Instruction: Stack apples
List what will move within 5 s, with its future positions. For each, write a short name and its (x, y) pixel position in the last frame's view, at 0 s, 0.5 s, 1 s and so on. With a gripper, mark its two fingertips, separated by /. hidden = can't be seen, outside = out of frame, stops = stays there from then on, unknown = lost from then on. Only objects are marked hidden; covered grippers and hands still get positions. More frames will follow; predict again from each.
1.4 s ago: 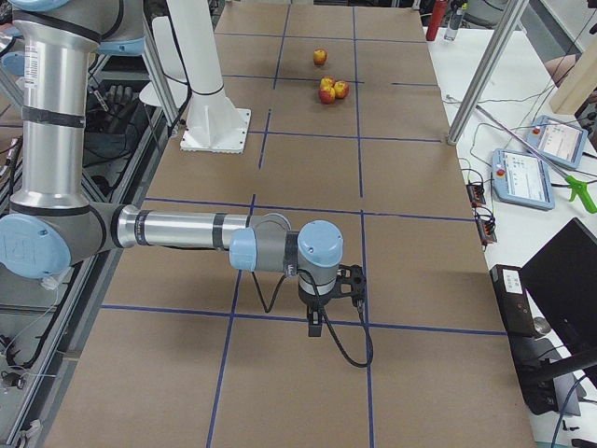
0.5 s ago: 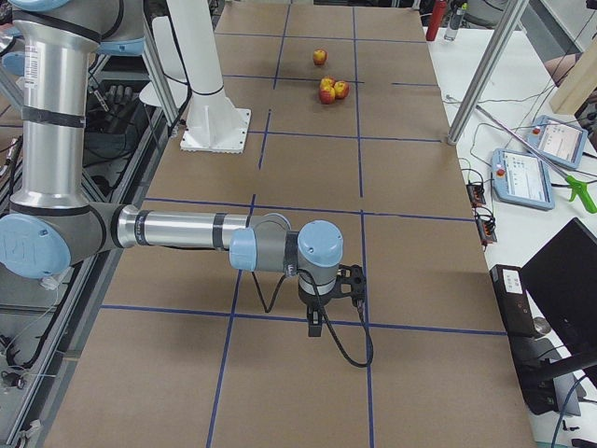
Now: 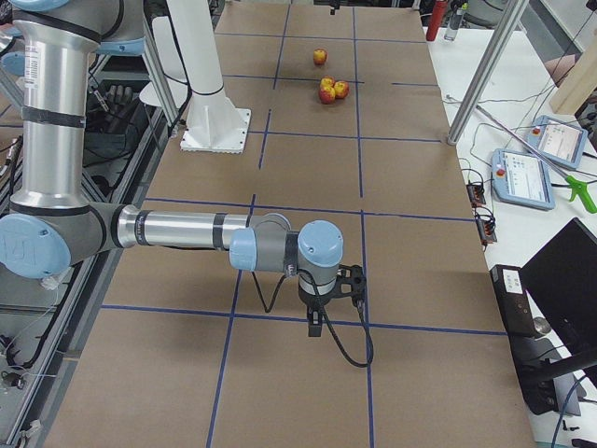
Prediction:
red-yellow apple: (320, 57) (320, 57) (320, 57) (320, 57) (321, 57) (329, 58) (334, 66) (333, 71) (332, 76) stops
robot's left gripper: (338, 15)/(333, 20) (328, 45)/(326, 52) (324, 51)/(322, 58) (321, 56)/(320, 64) (321, 60)/(319, 67) (331, 61)/(330, 67) (335, 70)/(335, 77) (333, 78)/(333, 85) stops

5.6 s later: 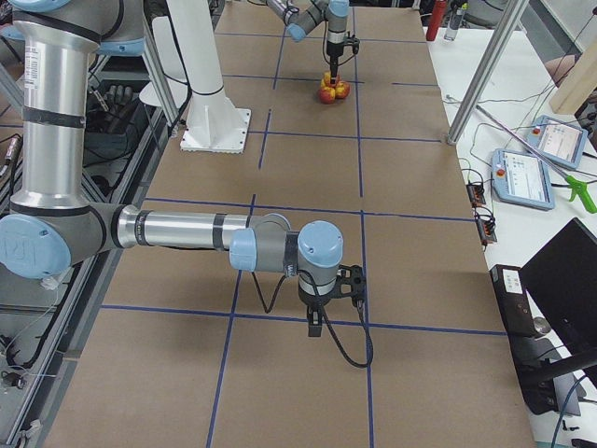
robot's left gripper: (333, 77)/(333, 87) (331, 59)/(331, 68) (333, 34)/(331, 43) (331, 9)/(326, 19) outside/(322, 1) outside outside outside outside outside outside

